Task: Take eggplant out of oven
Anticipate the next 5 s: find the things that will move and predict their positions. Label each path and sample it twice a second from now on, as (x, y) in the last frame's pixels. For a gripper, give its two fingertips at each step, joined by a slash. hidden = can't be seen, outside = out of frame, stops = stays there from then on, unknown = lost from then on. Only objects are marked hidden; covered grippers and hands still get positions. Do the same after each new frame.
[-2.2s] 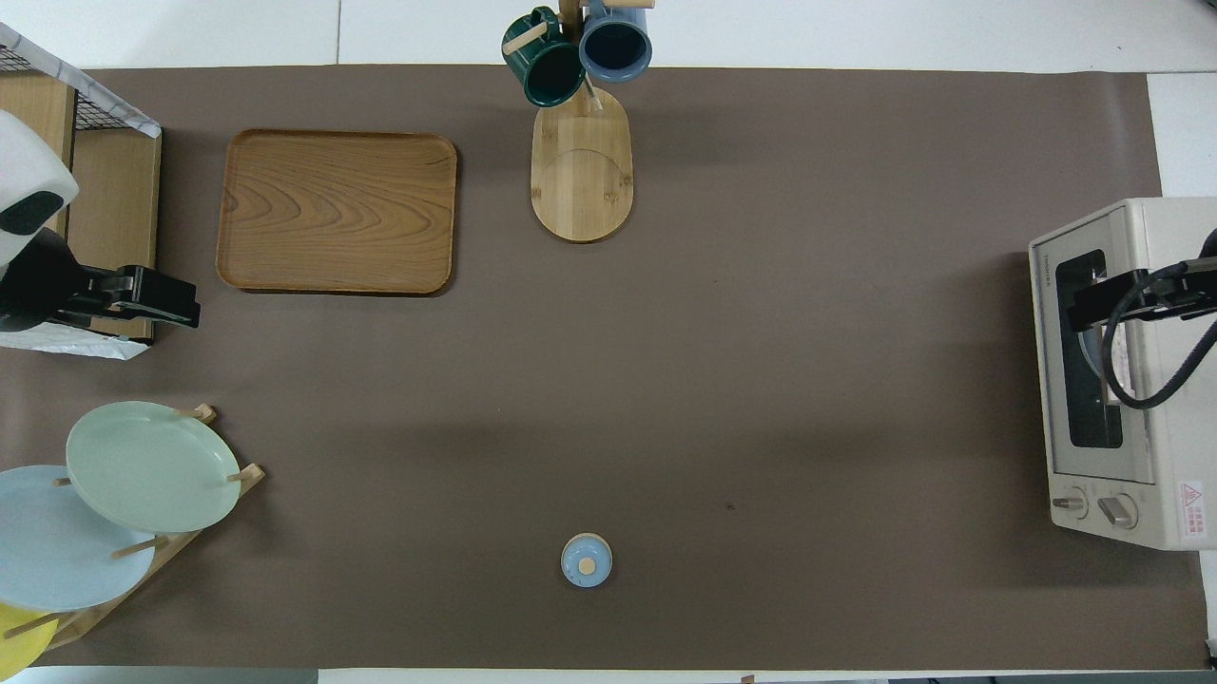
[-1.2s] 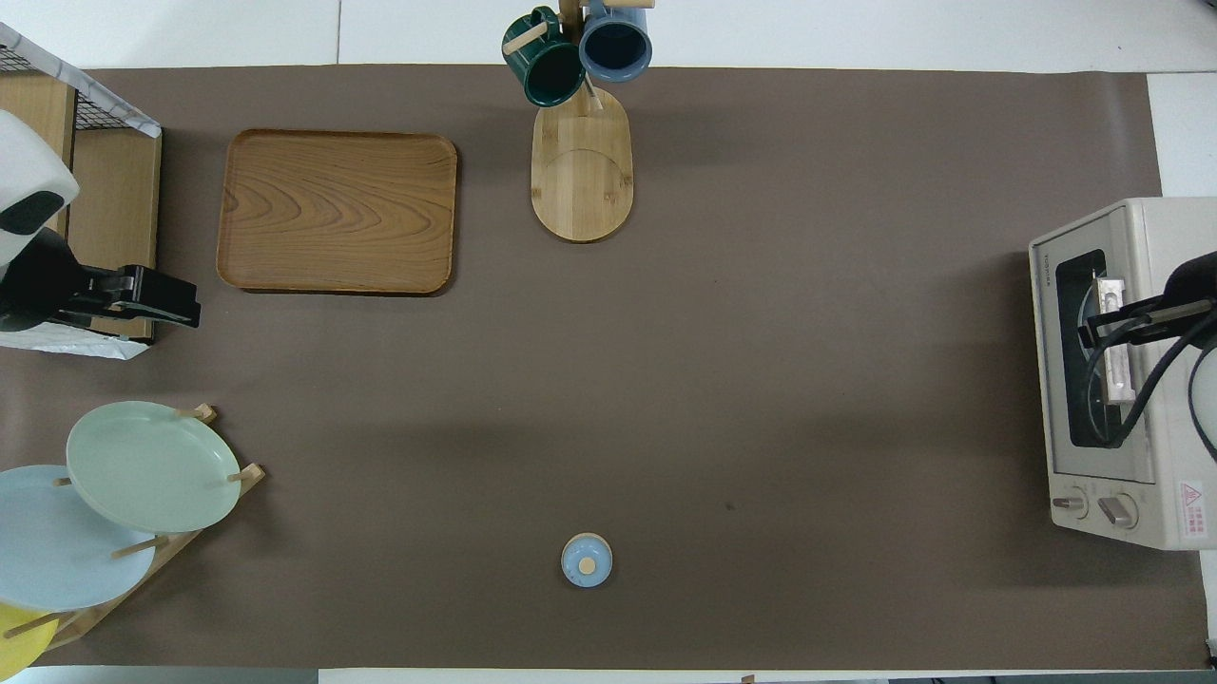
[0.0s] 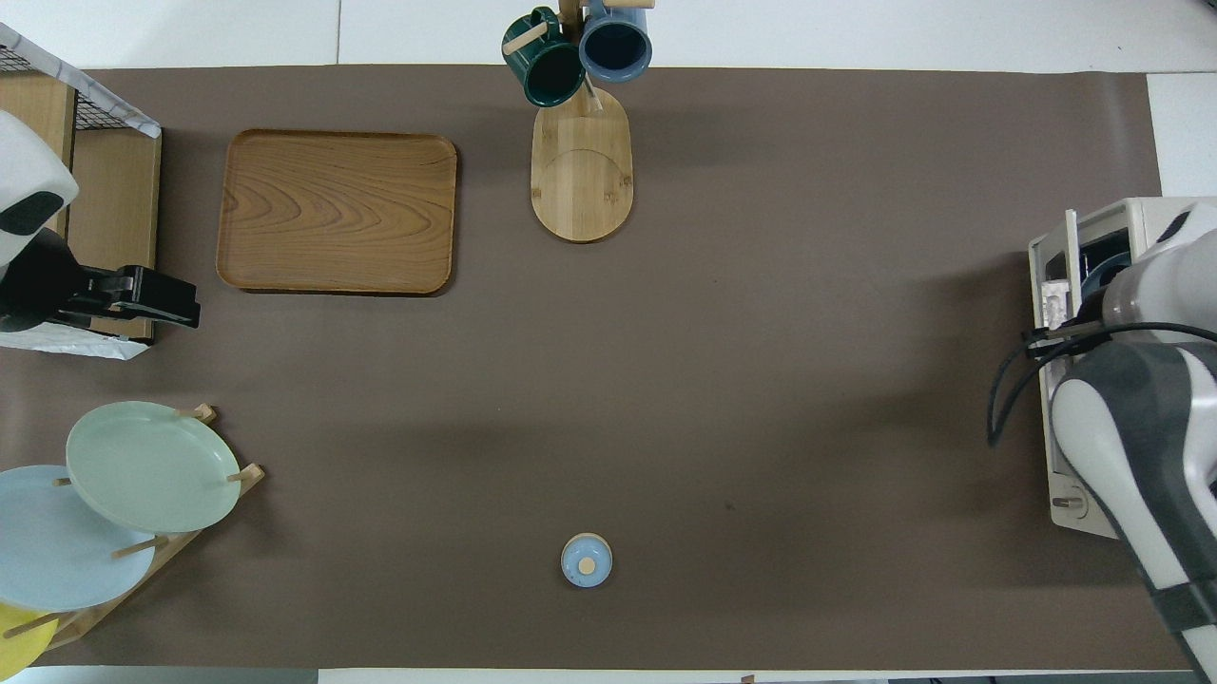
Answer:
toaster oven door: (1057, 348) (1003, 354) (984, 356) stops
light blue plate: (1137, 321) hidden hidden hidden (1071, 323) (1069, 325) (1002, 329) (814, 342) (659, 364) (635, 376) (633, 374)
dark purple eggplant: hidden hidden hidden hidden hidden hidden hidden hidden (684, 370) (647, 376) (632, 376)
robot's right gripper: (1053, 345)/(1052, 345) (928, 347)/(927, 347) (910, 342)/(910, 342) (955, 331)/(936, 333) (1020, 350)/(997, 355) (1023, 353)/(998, 359) (996, 351)/(993, 352) (735, 366)/(733, 367) (573, 377)/(571, 377) (612, 337)/(579, 343) (827, 318)/(826, 318)

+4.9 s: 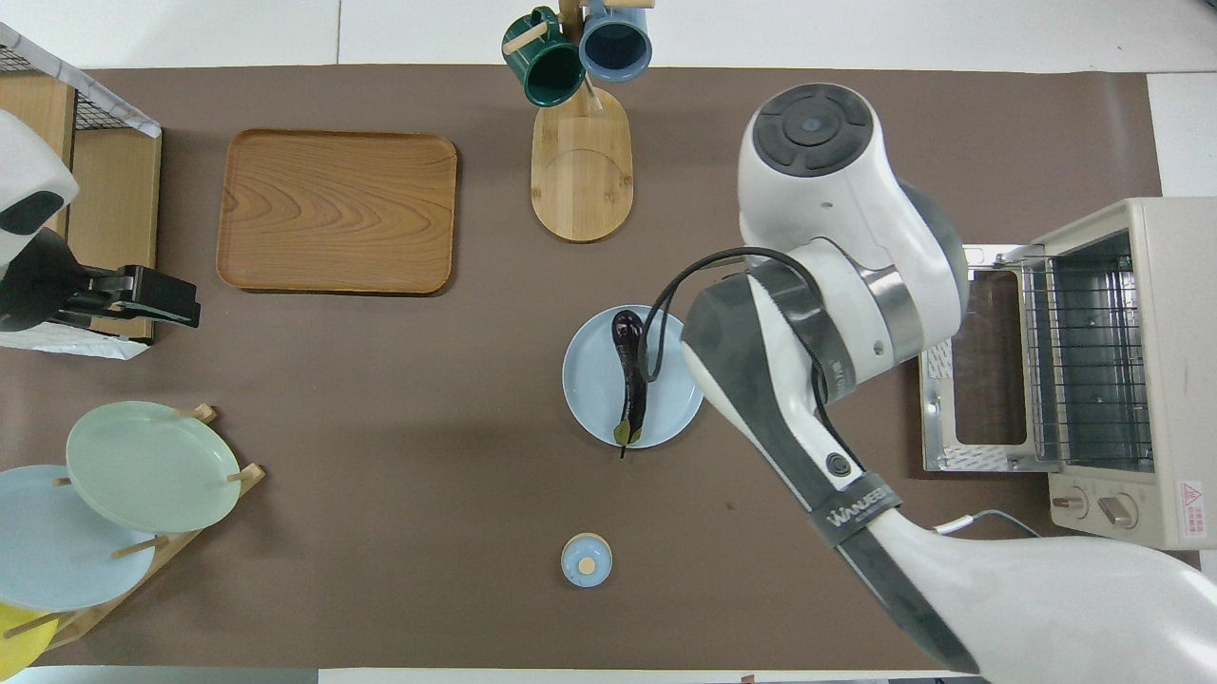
toaster oven door: (983, 357) (983, 357) (983, 357) (997, 356) (1070, 348) (1092, 346) stops
dark purple eggplant: (631, 376) (634, 374) (637, 374) (637, 374) (637, 374) (637, 374) (637, 374) (621, 358) (487, 292) (330, 232) (328, 221)
robot's left gripper: (187, 312)/(84, 313) (194, 321)/(91, 320) (339, 324)/(239, 321) (592, 327)/(514, 326) (653, 347)/(585, 341) (676, 367)/(609, 358) (672, 371)/(615, 364) (645, 359)/(622, 357) (495, 266)/(469, 268) (337, 224)/(313, 227) (343, 214)/(321, 216)
robot's right gripper: (793, 308)/(792, 308) (876, 351)/(875, 352) (912, 356)/(912, 356) (923, 353)/(922, 353) (1063, 340)/(1062, 340) (1111, 342)/(1108, 342) (1166, 311)/(1106, 324) (1182, 314)/(1084, 330) (1160, 316)/(1057, 331) (1188, 320)/(1084, 331) (1212, 323)/(1107, 330)

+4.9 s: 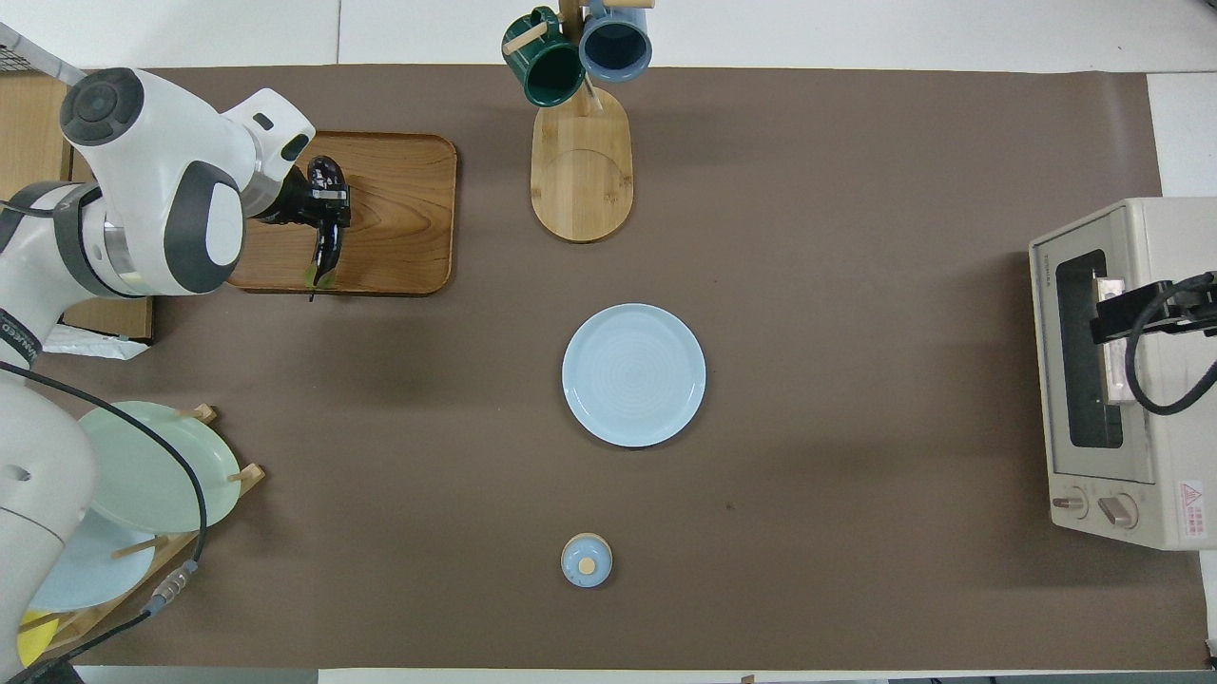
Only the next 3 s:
robot's left gripper: (341, 215)/(319, 217) (343, 211)/(321, 213) (346, 207)/(314, 210) (334, 190)/(267, 196) (257, 212)/(174, 221) (208, 292)/(113, 304) (207, 308)/(108, 318)

